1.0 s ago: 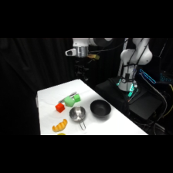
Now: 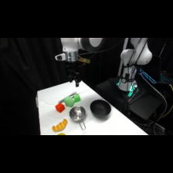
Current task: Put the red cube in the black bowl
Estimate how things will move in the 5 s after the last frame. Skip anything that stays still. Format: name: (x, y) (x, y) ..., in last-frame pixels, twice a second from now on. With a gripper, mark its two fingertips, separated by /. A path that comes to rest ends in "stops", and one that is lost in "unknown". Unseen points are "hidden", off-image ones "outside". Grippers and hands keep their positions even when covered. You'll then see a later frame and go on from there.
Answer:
gripper: (71, 82)/(77, 86) (63, 85)/(69, 89) (59, 90)/(64, 95) (55, 93)/(60, 98) (57, 97)/(62, 102) (56, 99)/(61, 104) (56, 102)/(61, 106) (57, 103)/(62, 108) (58, 105)/(63, 109) (59, 106)/(64, 110) (59, 107)/(62, 110)

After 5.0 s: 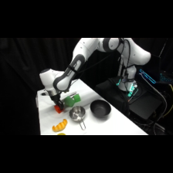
red cube: (59, 109) (56, 107) (56, 101) (66, 99) (76, 97) (86, 96) (94, 99) (97, 101) (100, 104) (101, 108) (102, 110)
gripper: (59, 107)/(62, 110) (56, 105)/(59, 108) (56, 100)/(59, 103) (64, 95)/(67, 98) (75, 93)/(79, 96) (85, 96)/(90, 98) (92, 98)/(97, 100) (95, 100)/(100, 102) (98, 102)/(104, 104) (98, 103)/(107, 107) (98, 103)/(108, 107)

